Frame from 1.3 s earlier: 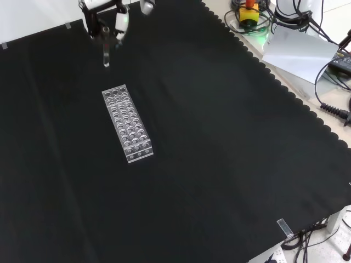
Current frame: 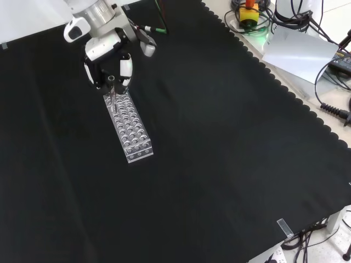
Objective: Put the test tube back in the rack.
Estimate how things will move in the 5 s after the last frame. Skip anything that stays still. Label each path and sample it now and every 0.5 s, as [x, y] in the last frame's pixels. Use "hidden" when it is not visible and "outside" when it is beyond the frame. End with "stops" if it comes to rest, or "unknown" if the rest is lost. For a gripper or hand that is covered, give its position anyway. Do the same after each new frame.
clear glass test tube: [113, 95] [114, 106] [115, 115] [120, 119] [121, 122] [122, 125] [118, 128] [121, 133] [123, 137] [126, 142] [127, 145]
robot's hand: [117, 86] [118, 99] [119, 106] [123, 111] [126, 113] [125, 117] [121, 119] [122, 124] [127, 127] [115, 129] [107, 114]

